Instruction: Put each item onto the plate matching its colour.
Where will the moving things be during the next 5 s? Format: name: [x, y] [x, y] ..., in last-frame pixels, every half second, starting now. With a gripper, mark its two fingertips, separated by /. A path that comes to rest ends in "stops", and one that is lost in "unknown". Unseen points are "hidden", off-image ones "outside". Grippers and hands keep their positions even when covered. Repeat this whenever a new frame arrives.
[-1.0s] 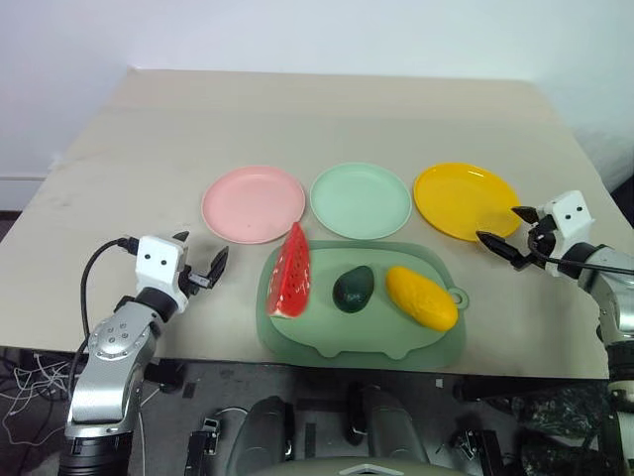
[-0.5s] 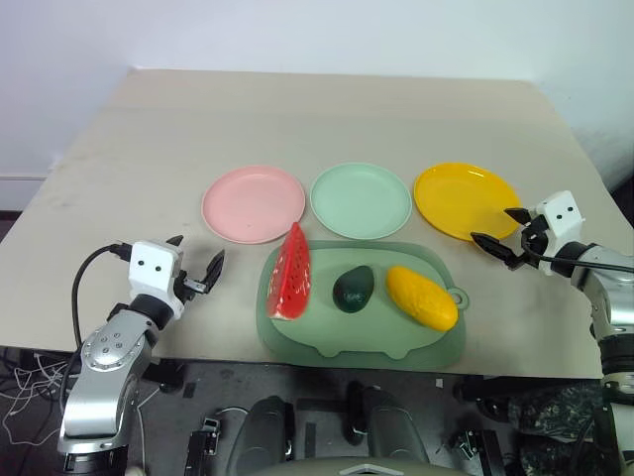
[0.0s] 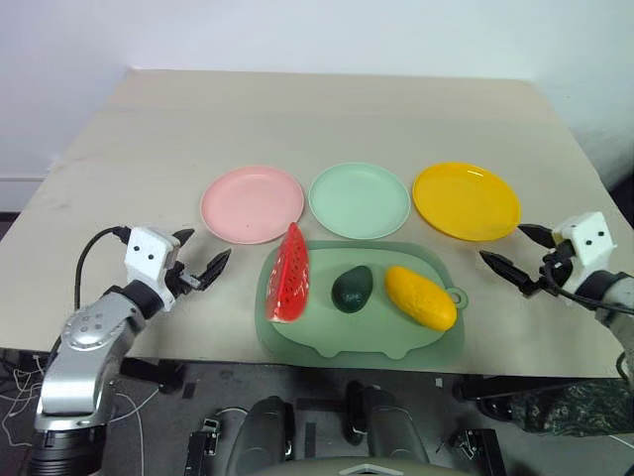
yellow mango: [421, 297] [421, 297] [421, 297] [423, 286] [438, 244] [466, 192] stops
left gripper: [194, 229]/[231, 249] [210, 235]/[243, 258] [223, 239]/[254, 263] [220, 240]/[251, 263] [216, 239]/[248, 262] [210, 232]/[244, 255] [210, 236]/[243, 260] [221, 226]/[253, 251] [218, 231]/[251, 255] stops
right gripper: [479, 251]/[517, 225] [454, 275]/[487, 243] [412, 303]/[439, 265] [408, 301]/[435, 263] [418, 264]/[447, 228] [446, 204]/[466, 175] [473, 197]/[495, 149] [401, 299]/[382, 249] [391, 303]/[364, 260] [376, 310]/[345, 275] [367, 309]/[334, 276]

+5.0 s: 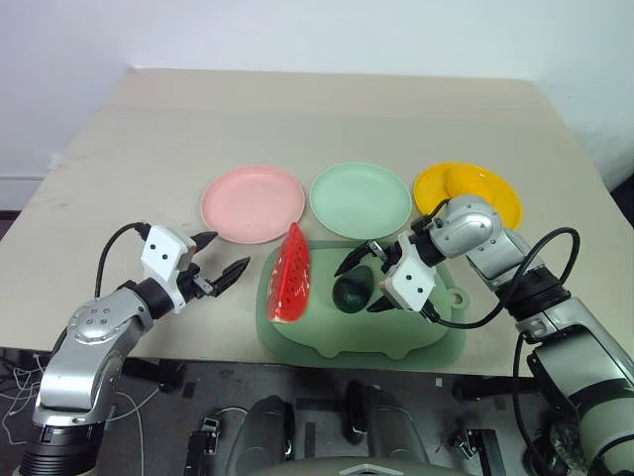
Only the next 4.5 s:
dark green avocado: [353, 289] [351, 270] [365, 192] [367, 194] [369, 203] [372, 206] [378, 208] stops
red watermelon slice: [288, 277] [288, 277] [288, 277] [288, 277] [288, 277] [283, 283] [297, 225] [253, 191] [255, 196] [251, 197]
left gripper: [218, 232]/[251, 257] [218, 233]/[250, 258] [223, 226]/[256, 250] [227, 212]/[267, 236] [265, 233]/[301, 257] [271, 271]/[303, 285] [281, 218]/[318, 232] [237, 187]/[267, 194] [230, 183]/[265, 190] [181, 151]/[229, 159]
right gripper: [367, 309]/[334, 276] [357, 288]/[336, 257] [365, 209]/[361, 176] [371, 212]/[366, 169] [363, 205]/[363, 158] [358, 209]/[360, 161] [364, 195]/[372, 143] [373, 265]/[385, 214] [381, 272]/[399, 228] [402, 258]/[421, 217]

